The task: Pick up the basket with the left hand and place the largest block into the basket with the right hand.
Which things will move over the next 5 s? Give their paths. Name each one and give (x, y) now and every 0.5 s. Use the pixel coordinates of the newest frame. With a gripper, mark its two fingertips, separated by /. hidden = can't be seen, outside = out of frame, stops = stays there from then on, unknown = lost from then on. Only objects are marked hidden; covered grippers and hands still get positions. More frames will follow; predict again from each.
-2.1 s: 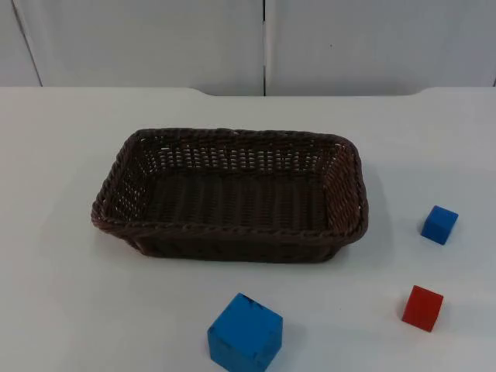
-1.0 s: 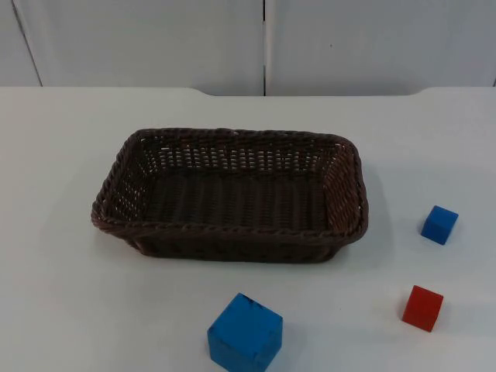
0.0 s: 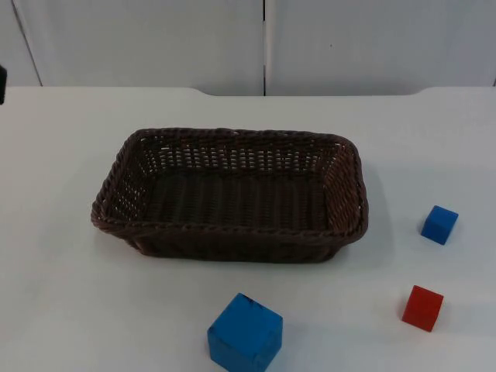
left gripper: (5, 85)/(2, 91) (40, 14)/(33, 19) outside outside (223, 33)/(157, 17) (220, 95)/(174, 60) (209, 131)/(182, 97) (199, 166)/(190, 134) (197, 169)/(193, 147) (198, 164)/(195, 153) (197, 162)/(195, 152)

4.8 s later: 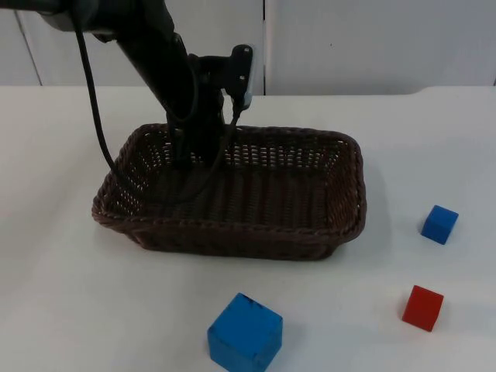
dark brown wicker basket: (230, 191) (235, 185) (240, 162) (233, 129) (213, 65) (124, 10) (60, 33) (51, 102) (56, 168) (59, 208) (59, 208)
left gripper: (198, 164)/(195, 153) (197, 153)/(195, 144) (196, 117)/(193, 108) (191, 90)/(186, 82) (179, 59)/(172, 53) outside outside outside outside outside outside

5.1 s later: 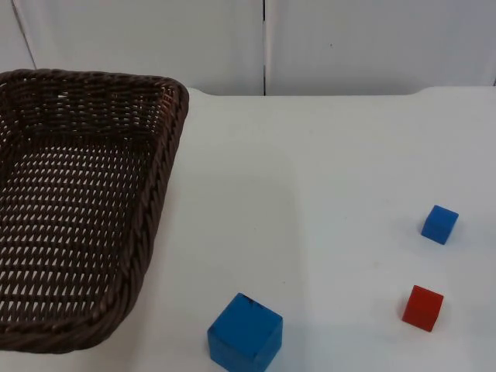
large blue cube: (245, 336) (245, 336) (245, 336) (245, 336) (245, 336) (245, 336) (245, 336) (247, 334) (259, 322) (293, 260) (314, 175)
right gripper: outside outside (459, 201)/(463, 190) (332, 269)/(376, 200) (259, 337)/(312, 239) (226, 365)/(274, 276) (220, 369)/(264, 297) (231, 367)/(263, 310) (252, 360)/(274, 305) (283, 312)/(310, 245) (294, 235)/(334, 160)

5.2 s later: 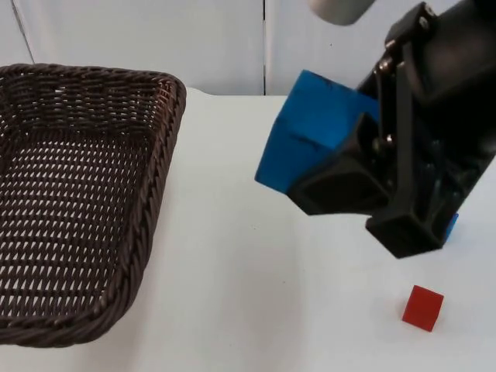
dark brown wicker basket: (57, 202) (59, 198) (60, 196) (60, 196) (60, 199) (60, 202) (60, 202) (61, 201) (61, 199) (90, 184) (129, 152)
large blue cube: (322, 141) (224, 86) (125, 64) (82, 100) (91, 154) (99, 177) (99, 177) (99, 176) (99, 175) (140, 161) (178, 131)
left gripper: outside outside outside outside outside outside outside outside outside (10, 183)/(2, 188) (55, 168)/(44, 173)
right gripper: (298, 204)/(343, 126) (207, 141)/(246, 76) (112, 110)/(139, 50) (70, 140)/(89, 78) (62, 160)/(91, 85) (67, 111)/(91, 57) (116, 51)/(125, 32) (190, 59)/(196, 44) (267, 81)/(274, 65) (265, 57)/(271, 44) (256, 35)/(262, 24)

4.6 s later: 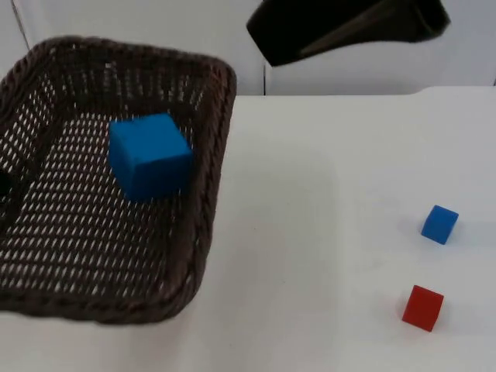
dark brown wicker basket: (98, 180) (136, 145) (197, 184) (236, 213) (240, 221) stops
large blue cube: (150, 157) (184, 124) (241, 164) (277, 195) (281, 205) stops
left gripper: (10, 183)/(2, 188) (66, 164)/(54, 169) (138, 199)/(125, 202) (188, 217)/(166, 223) (211, 204)/(162, 221) (215, 176)/(141, 197) (179, 152)/(95, 161) (148, 152)/(54, 159) (92, 118)/(49, 124) outside outside
right gripper: (260, 50)/(266, 37) (255, 31)/(261, 21) (255, 31)/(261, 21) (256, 30)/(262, 20) (257, 28)/(263, 18) (258, 26)/(264, 15) (258, 21)/(265, 11) (290, 61)/(296, 47) (412, 115)/(419, 98) outside outside

